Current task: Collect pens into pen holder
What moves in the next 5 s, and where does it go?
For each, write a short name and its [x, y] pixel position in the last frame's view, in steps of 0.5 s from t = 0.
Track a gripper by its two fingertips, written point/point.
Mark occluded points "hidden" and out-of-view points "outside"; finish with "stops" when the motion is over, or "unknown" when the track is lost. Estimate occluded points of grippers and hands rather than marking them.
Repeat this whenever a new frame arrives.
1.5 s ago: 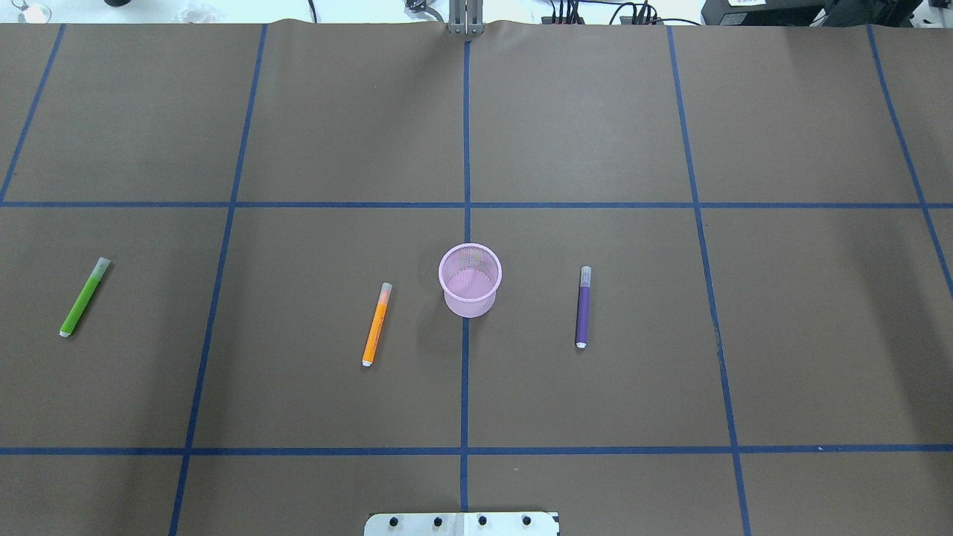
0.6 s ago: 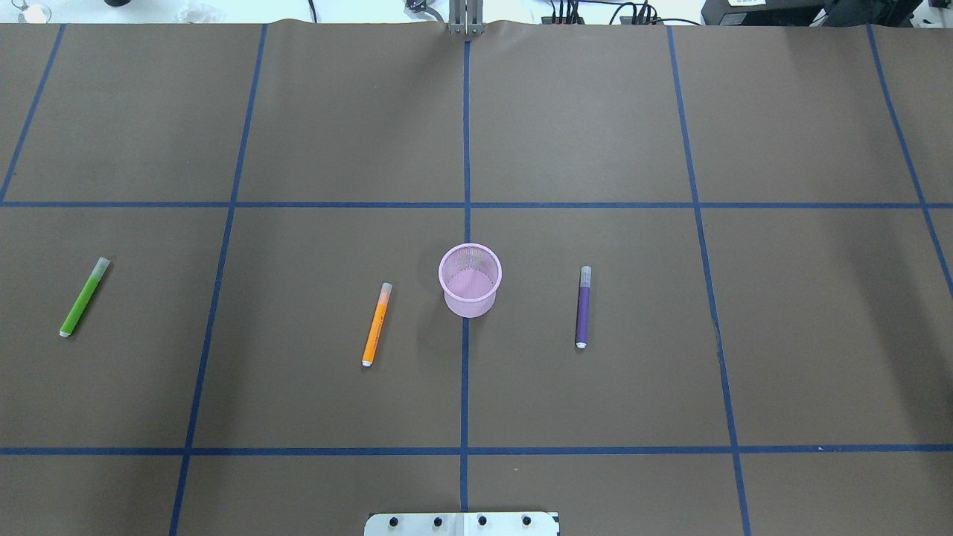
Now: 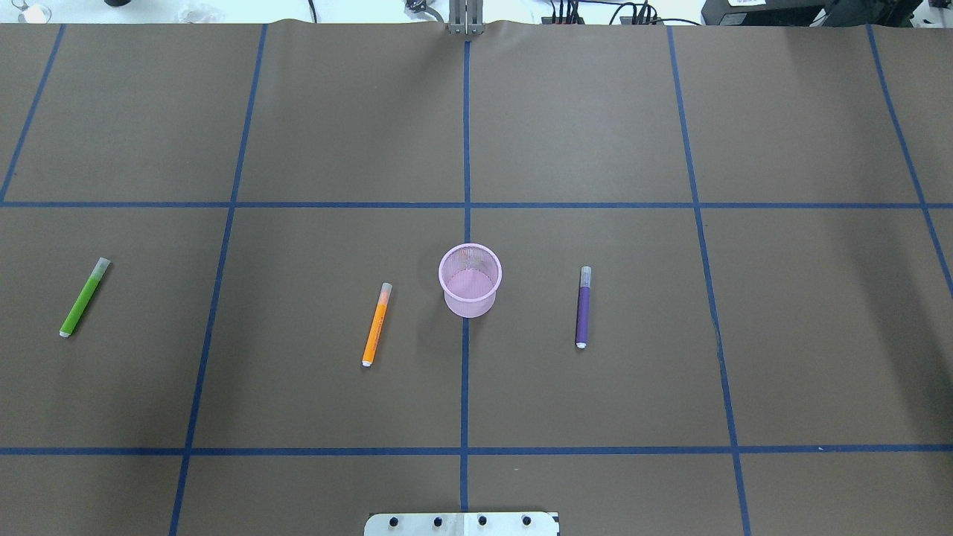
green pen: [85, 298] [85, 298] [85, 298] [85, 298] [85, 298] [85, 298] [85, 298] [85, 298] [77, 302] [135, 259] [249, 224]
robot's left gripper: outside outside outside/[4, 238] [53, 237]/[99, 251] [86, 248]/[113, 257] [88, 253]/[111, 261] [89, 260]/[108, 267] [95, 267]/[112, 273] [91, 275]/[99, 279] [140, 241]/[147, 245] [245, 173]/[251, 178]

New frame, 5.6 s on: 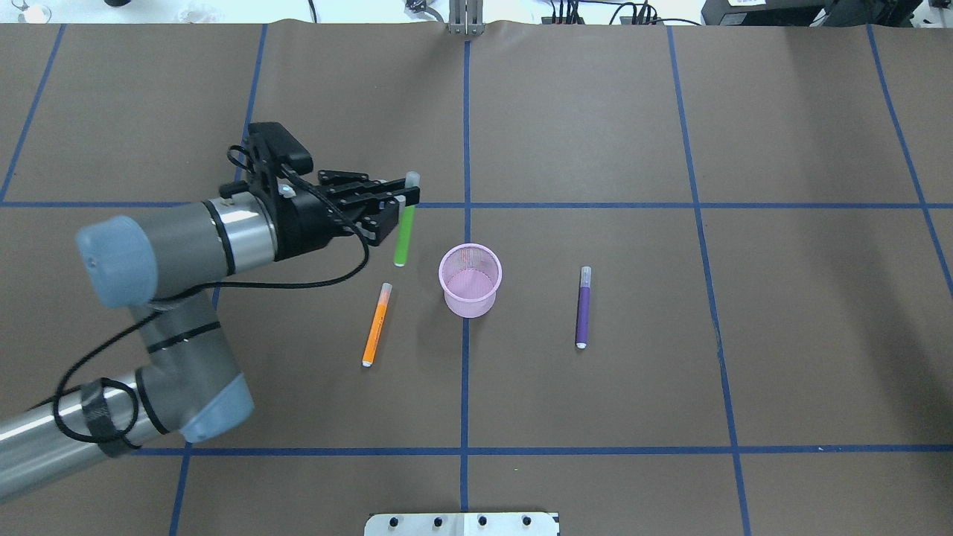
green pen: [407, 219] [460, 226] [475, 268] stops
robot's left gripper: [413, 185]/[420, 191] [464, 189]/[471, 195] [477, 205]/[490, 215] [463, 210]/[506, 236] [356, 195]/[397, 218] [159, 155]/[202, 172] outside/[25, 175] outside outside outside outside
robot's right gripper: outside outside outside outside [872, 167]/[928, 167] [752, 183]/[812, 188] [646, 234]/[705, 241] [596, 256]/[652, 262] [574, 275]/[624, 282] [573, 285]/[606, 290] [576, 290]/[600, 294]

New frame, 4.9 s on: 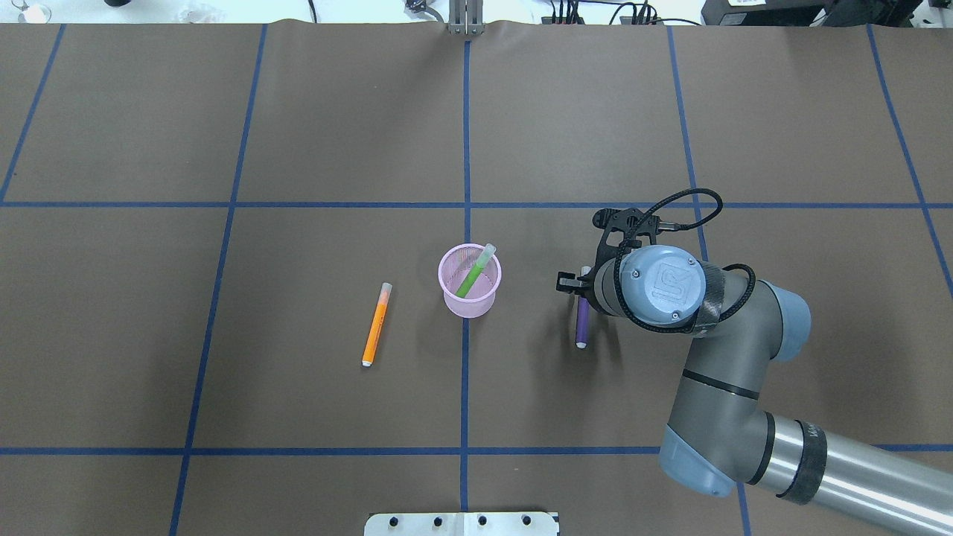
purple pen: [584, 307] [584, 307] [586, 307] [578, 289] [561, 247] [531, 222] [497, 226] [487, 238] hidden hidden [469, 271]
robot's left gripper: outside outside outside outside outside outside outside outside outside outside [74, 185]/[118, 199]
robot's right gripper: [576, 289]/[602, 293] [575, 291]/[595, 294] [579, 293]/[593, 295] [575, 282]/[586, 283] [564, 221]/[575, 224] [526, 201]/[537, 205] [496, 212]/[508, 216] [484, 225]/[497, 229] [468, 225]/[505, 235] [480, 203]/[544, 217] [552, 158]/[618, 165]

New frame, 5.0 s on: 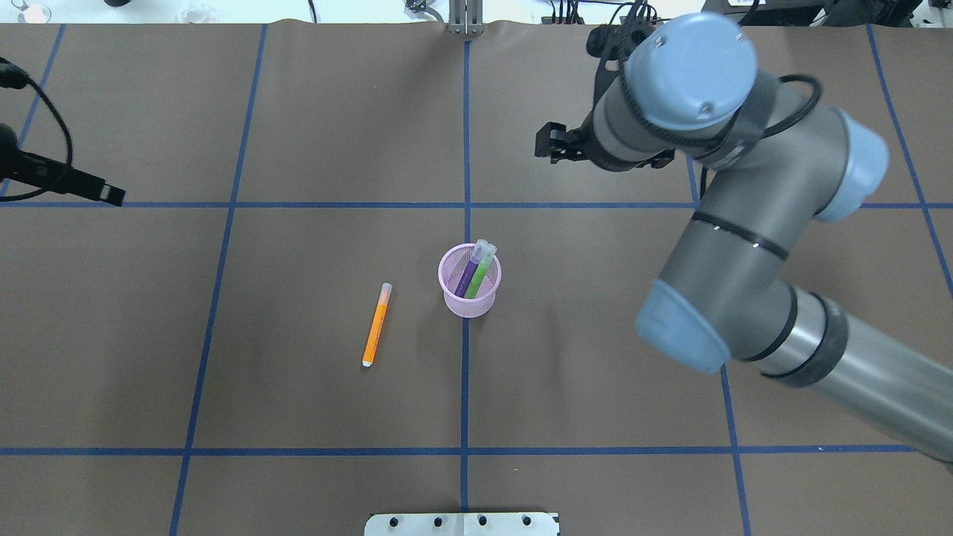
orange pen: [377, 325] [377, 325] [377, 325] [377, 325] [377, 325] [378, 325] [380, 325] [384, 309] [408, 259] [459, 217] [464, 249]
robot's left gripper: [82, 186]/[127, 200] [227, 228]/[276, 242] [315, 269]/[368, 281] [349, 282]/[393, 291] [361, 296]/[391, 302] [379, 302]/[403, 307] [385, 302]/[401, 306] [389, 284]/[399, 286] [414, 229]/[424, 232] [465, 186]/[475, 190] [479, 204]/[490, 209]
robot's right gripper: [558, 156]/[624, 162] [665, 118]/[731, 115] [780, 105]/[842, 94] [822, 113]/[881, 99] stops

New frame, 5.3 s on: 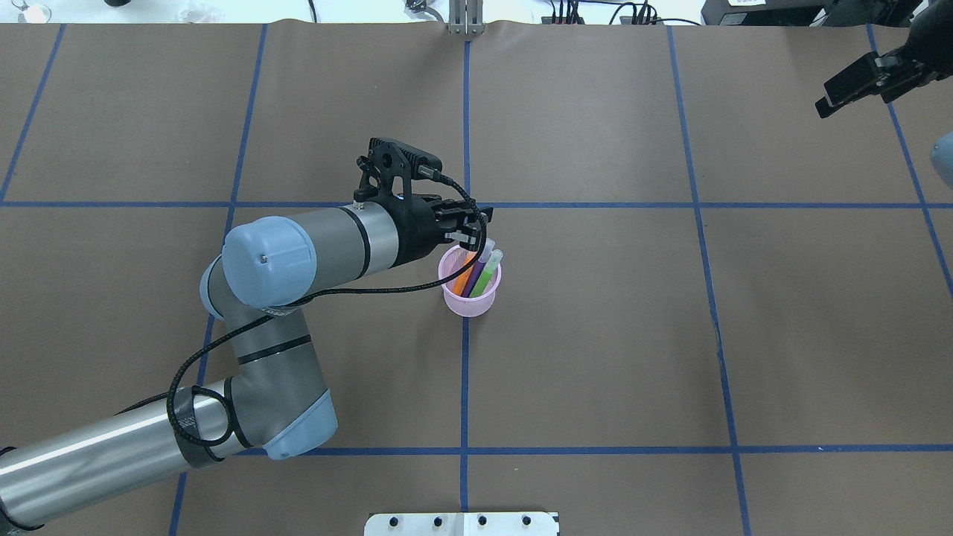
robot's left gripper: [474, 204]/[496, 214] [422, 194]/[470, 215] [240, 155]/[286, 174] [18, 134]/[54, 164] outside outside outside outside outside outside outside
robot's right gripper: [822, 111]/[881, 97] [839, 115]/[898, 101] [941, 155]/outside outside outside outside outside outside outside outside outside

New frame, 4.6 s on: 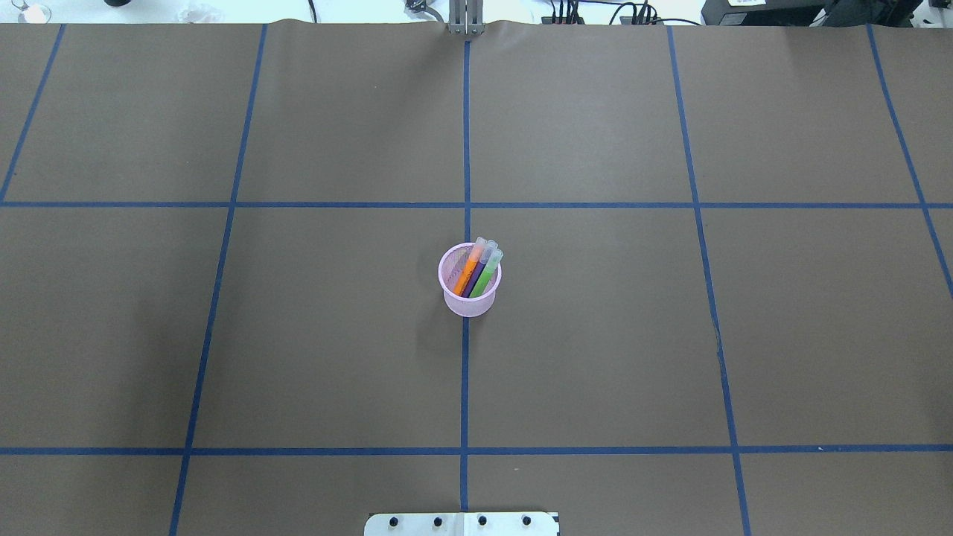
yellow pen: hidden hidden hidden hidden hidden [894, 147] [740, 127] [578, 135] [524, 175] [473, 215] [462, 248]
robot's right gripper: outside outside outside outside outside [892, 122]/[902, 123] [732, 100]/[741, 102] [579, 109]/[589, 111] [502, 133]/[512, 137] [474, 191]/[485, 194] [463, 203]/[500, 213]

